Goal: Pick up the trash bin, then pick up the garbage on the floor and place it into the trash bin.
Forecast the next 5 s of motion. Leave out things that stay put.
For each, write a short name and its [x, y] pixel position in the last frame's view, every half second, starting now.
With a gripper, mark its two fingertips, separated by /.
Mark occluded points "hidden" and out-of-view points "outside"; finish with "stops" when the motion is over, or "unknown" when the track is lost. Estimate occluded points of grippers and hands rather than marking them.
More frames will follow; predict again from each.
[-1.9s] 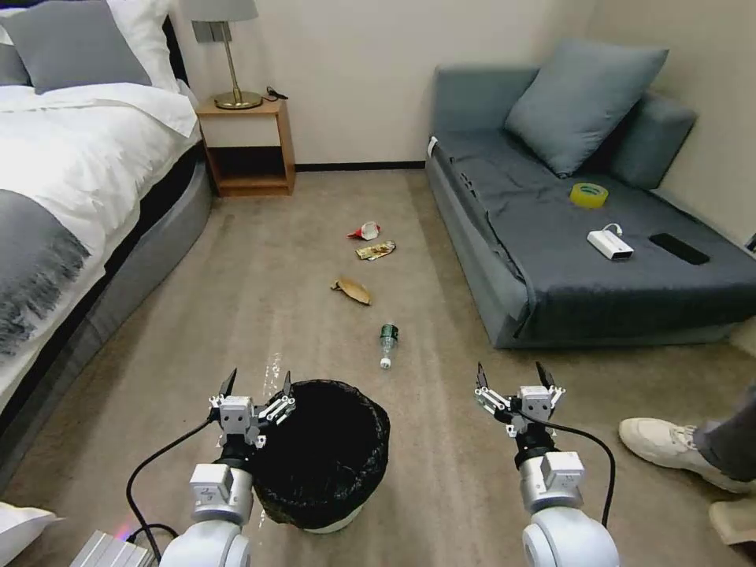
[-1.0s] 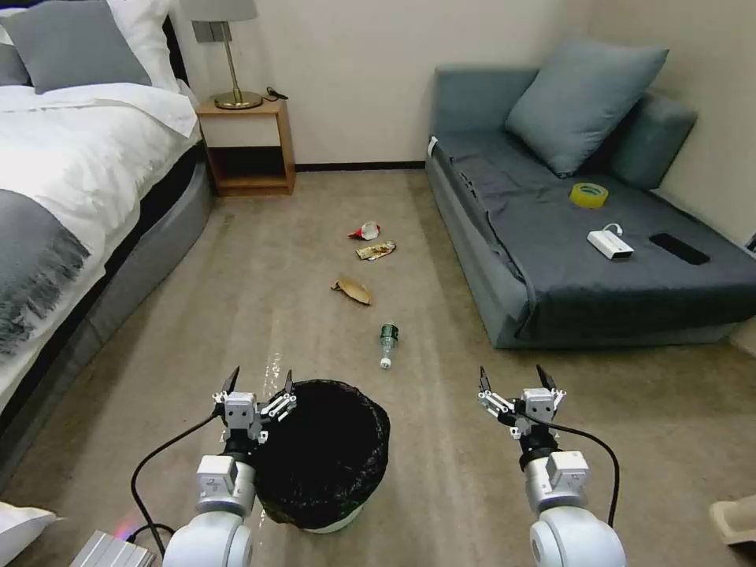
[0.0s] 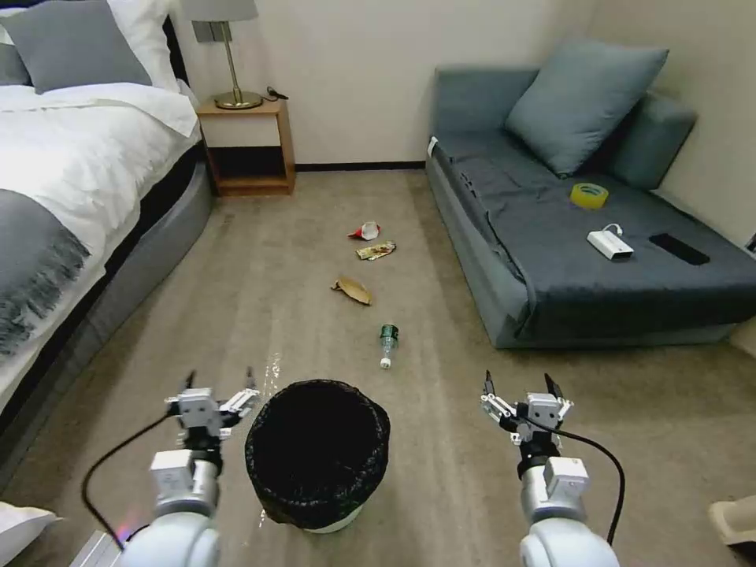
trash bin with black liner: [318, 455] [318, 455] [318, 455] [318, 455] [318, 455] [318, 455] [320, 456] [309, 436] [289, 404] [268, 371] [252, 366]
robot's left gripper: [198, 378]/[255, 374] [171, 383]/[232, 374] [201, 406]/[257, 398] [228, 429]/[281, 423] [230, 456]/[280, 447] [249, 454]/[273, 450] [263, 452]/[264, 451] [251, 418]/[252, 418] [236, 371]/[237, 371] [204, 359]/[205, 359] [188, 356]/[189, 356]
robot's right gripper: [545, 378]/[488, 375] [566, 383]/[502, 372] [561, 382]/[498, 372] [561, 382]/[498, 371] [559, 382]/[497, 372] [562, 382]/[500, 371] [563, 381]/[500, 370] [559, 379]/[496, 369] [536, 389]/[475, 384] [523, 391]/[462, 391] [513, 391]/[453, 394]

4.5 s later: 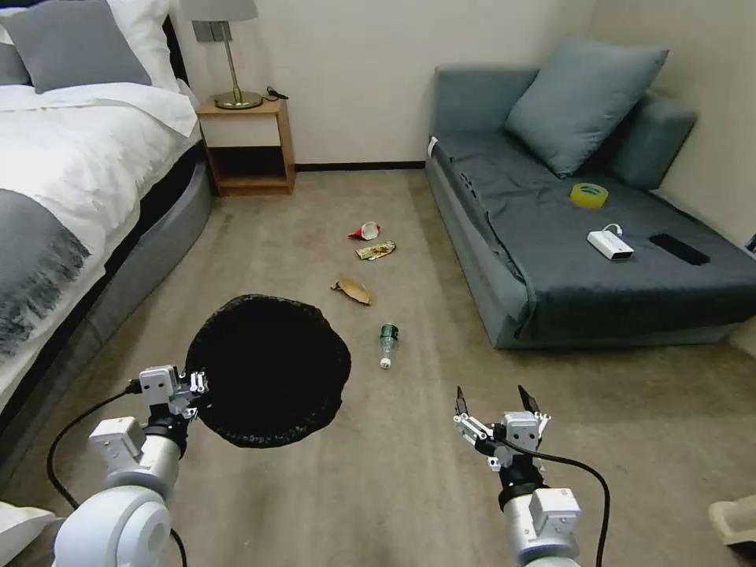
trash bin with black liner: [268, 371] [252, 366] [236, 361] [224, 357] [225, 357] [225, 357] [225, 357] [224, 358] [228, 362] [226, 365] [223, 366]
clear plastic bottle with green label: [387, 345] [388, 349] [388, 353] [390, 358] [396, 382] [403, 413] [409, 437] [411, 452] stops
crumpled brown paper: [352, 291] [352, 294] [351, 297] [352, 301] [356, 318] [359, 339] [362, 356] [363, 365] stops
robot's left gripper: [204, 359]/[205, 359] [188, 356]/[189, 356] [165, 353]/[166, 353] [156, 356]/[158, 355] stops
robot's right gripper: [523, 391]/[462, 391] [513, 391]/[453, 394] [508, 391]/[448, 396] [504, 391]/[444, 397] [503, 391]/[444, 398] [502, 391]/[443, 397] [501, 391]/[442, 397] [492, 384]/[435, 389] [439, 421]/[392, 422] [419, 437]/[376, 438] [431, 454]/[391, 453]

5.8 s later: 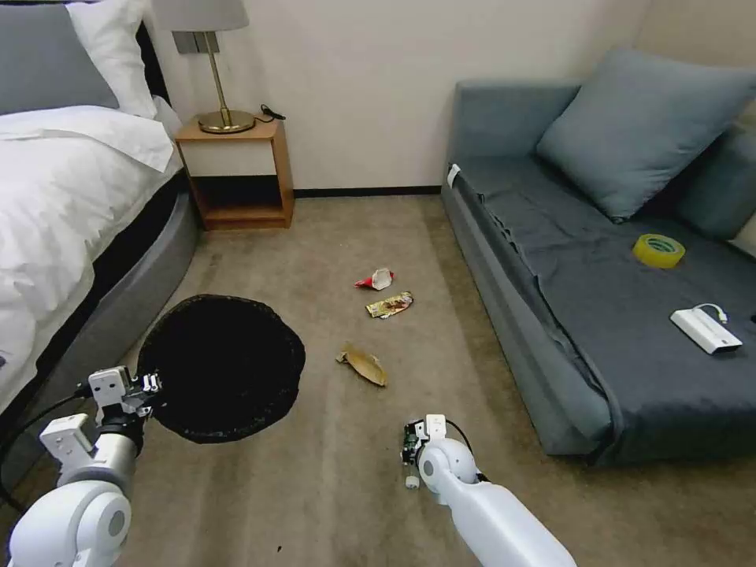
trash bin with black liner: [221, 369] [240, 377] [259, 385] [276, 392] [285, 392] [284, 392] [280, 388] [277, 383] [275, 380] [263, 378] [255, 376]
clear plastic bottle with green label: [413, 451] [375, 406] [337, 361] [304, 334] [297, 372] [297, 392] [283, 410] [281, 402] [279, 399] [269, 397] [262, 395]
robot's left gripper: [154, 362]/[156, 362] [162, 369]/[163, 368] [191, 379]/[192, 379] [215, 384]/[216, 384] [222, 382]/[222, 382] [223, 382]/[224, 382] [215, 378]/[216, 378] [213, 375]/[214, 374] [210, 373]/[211, 373] [199, 372]/[200, 371] [189, 370]/[190, 370]
robot's right gripper: [421, 454]/[404, 454] [417, 441]/[410, 441] [392, 310]/[384, 311] [301, 345]/[292, 351] [309, 379]/[295, 391] [338, 378]/[301, 410] [401, 328]/[350, 356] [494, 347]/[435, 357] [498, 361]/[437, 371] [489, 364]/[429, 375] [487, 363]/[428, 375]

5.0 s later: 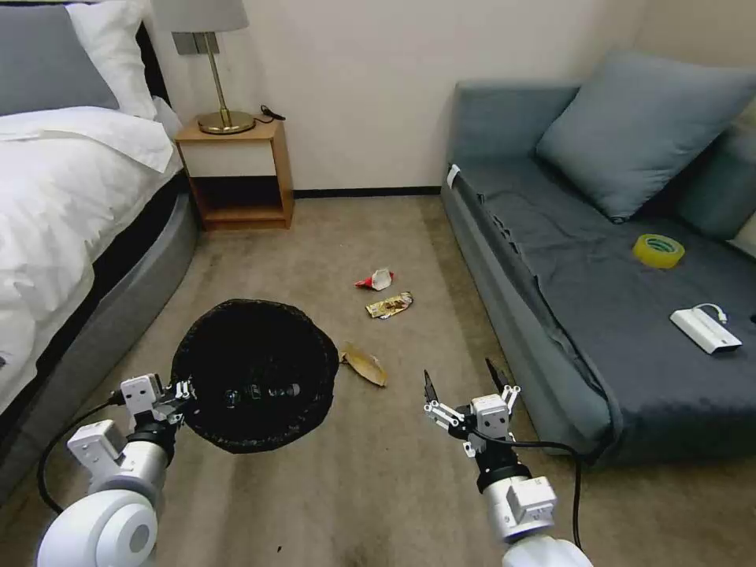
trash bin with black liner: [255, 376] [252, 374] [244, 374] [236, 374] [228, 373] [226, 384] [221, 392] [215, 396] [209, 399] [202, 398] [201, 397]
clear plastic bottle with green label: [262, 395] [260, 392] [251, 392] [243, 391] [234, 391] [230, 399] [226, 406] [220, 410] [214, 412] [209, 411] [208, 409]
crumpled brown paper: [363, 365] [361, 367] [361, 391] [361, 414] [360, 437] [361, 465] [361, 464] [361, 464] [361, 464] [362, 457] [364, 450]
robot's left gripper: [189, 370]/[190, 370] [186, 369]/[187, 368] [175, 368]/[176, 367] [164, 367]/[166, 366] [159, 369]/[160, 369] [159, 376]/[160, 376] [155, 384]/[156, 384] [149, 388]/[150, 388] [144, 390]/[145, 390] [136, 389]/[137, 389] [134, 388]/[135, 387]
robot's right gripper: [487, 363]/[428, 375] [487, 363]/[428, 375] [485, 363]/[426, 376] [483, 365]/[424, 377] [469, 372]/[411, 387] [441, 389]/[388, 411] [409, 449]/[369, 482] [389, 452]/[356, 483] [373, 451]/[343, 480] [364, 447]/[334, 474] [378, 443]/[349, 468]

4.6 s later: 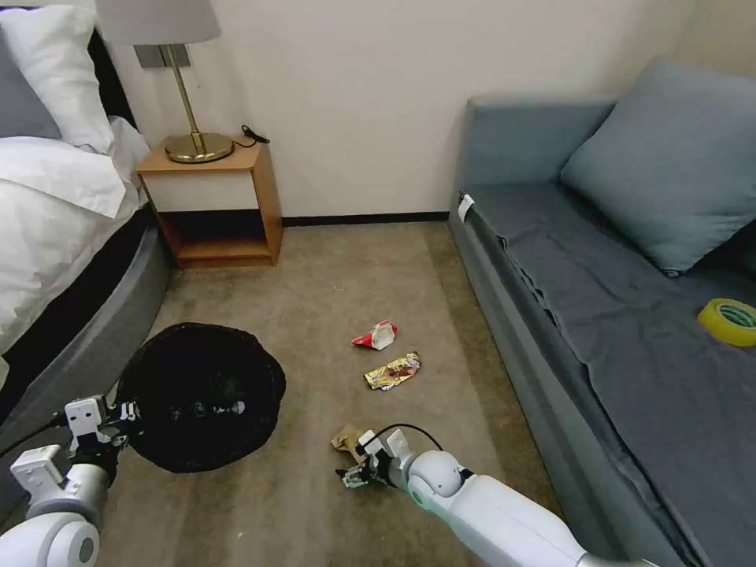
trash bin with black liner: [201, 398] [201, 396] [202, 394] [205, 394] [211, 394] [225, 397] [234, 399] [243, 399] stops
clear plastic bottle with green label: [208, 411] [208, 409] [209, 407] [212, 406] [219, 407] [231, 410] [239, 411] [247, 411] [251, 410] [249, 405] [246, 402]
crumpled brown paper: [363, 455] [365, 448] [367, 442] [366, 417] [360, 364] [304, 310] [241, 340] [233, 375] [243, 403] [261, 414] [264, 415]
robot's left gripper: [135, 389]/[136, 389] [133, 387]/[135, 387] [136, 384]/[137, 384] [138, 384]/[139, 384] [145, 385]/[146, 385] [160, 386]/[161, 386] [170, 387]/[171, 386] [181, 387]/[182, 387] stops
robot's right gripper: [367, 447]/[337, 473] [381, 441]/[352, 466] [376, 439]/[359, 452] [372, 442]/[372, 442] [365, 392]/[365, 392] [323, 307]/[323, 307] [236, 348]/[236, 348] [235, 391]/[235, 391] [262, 389]/[244, 404] [294, 351]/[250, 382] [385, 319]/[336, 342]

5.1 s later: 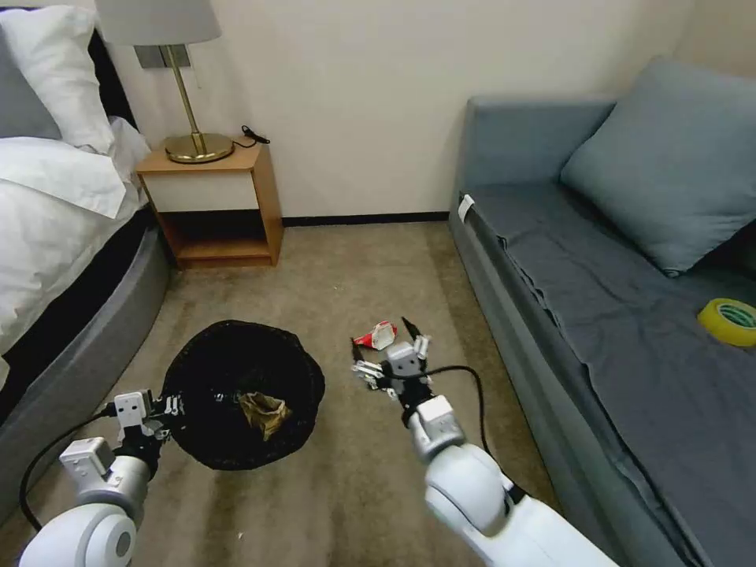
trash bin with black liner: [243, 395] [236, 395] [232, 391] [226, 391] [223, 390] [217, 390] [216, 389] [215, 388] [215, 387] [212, 390] [222, 392]
clear plastic bottle with green label: [246, 402] [240, 400] [235, 398] [229, 399] [227, 398] [222, 399] [220, 398] [218, 397] [217, 396] [215, 398] [224, 399]
crumpled brown paper: [263, 415] [257, 413] [254, 410] [248, 410] [246, 409] [242, 410] [240, 409] [239, 407] [239, 406] [236, 409] [243, 411]
robot's left gripper: [181, 382]/[182, 382] [173, 383]/[174, 382] [168, 380]/[169, 380] [161, 381]/[162, 381] [159, 380]/[160, 380] [154, 381]/[155, 381] [146, 381]/[147, 381] [143, 379]/[144, 378] [150, 379]/[151, 378] [145, 380]/[146, 380] [162, 382]/[164, 382]
robot's right gripper: [403, 321]/[352, 342] [436, 352]/[381, 366] [446, 363]/[390, 377] [445, 365]/[389, 379] [443, 367]/[388, 382] [441, 367]/[387, 383] [437, 370]/[382, 387] [432, 370]/[378, 388] [427, 372]/[374, 390] [419, 376]/[367, 395] [414, 393]/[370, 413]

